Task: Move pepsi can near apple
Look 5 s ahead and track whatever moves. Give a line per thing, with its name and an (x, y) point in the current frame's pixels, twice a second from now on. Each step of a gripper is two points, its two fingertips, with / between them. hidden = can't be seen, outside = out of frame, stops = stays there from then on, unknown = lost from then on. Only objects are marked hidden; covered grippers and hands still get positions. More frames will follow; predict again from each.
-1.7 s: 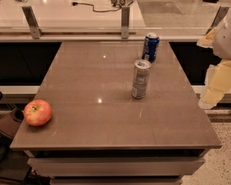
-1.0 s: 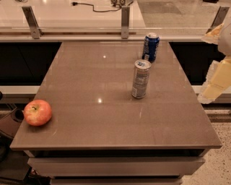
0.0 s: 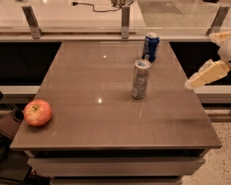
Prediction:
robot gripper: (187, 85)/(210, 36) (179, 77)/(206, 35) (171, 70)/(198, 36) (162, 64)/(189, 36) (157, 60)/(183, 35) (154, 57)/(180, 33) (151, 52)/(177, 32) (147, 49)/(173, 30) (143, 48)/(169, 30) (141, 47)/(162, 33) (142, 44)/(154, 36)

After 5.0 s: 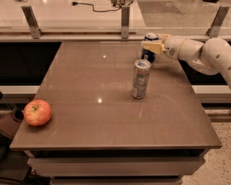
blue pepsi can: (149, 48) (149, 48) (149, 46) (151, 43) (152, 39) (152, 34) (148, 30) (142, 28) (132, 32) (123, 35) (113, 42)
robot gripper: (142, 44)/(154, 36) (142, 44)/(153, 36) (142, 42)/(153, 33) (144, 38)/(155, 30) (145, 35)/(156, 26) (145, 29)/(157, 21) (139, 25)/(152, 16) (131, 23)/(145, 13) (122, 27)/(136, 16) (112, 31)/(127, 18) (100, 38)/(116, 24)

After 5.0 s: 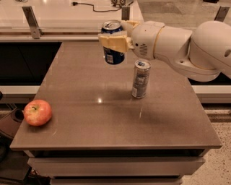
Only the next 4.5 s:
blue pepsi can: (113, 42) (101, 54) (96, 65) (95, 76) (93, 84) (91, 88) (88, 89) stops
robot gripper: (100, 38)/(116, 24) (87, 50)/(103, 35) (82, 62)/(98, 47) (81, 73)/(97, 59) (80, 81)/(95, 67) (78, 86)/(94, 72) (75, 87)/(92, 72) stops

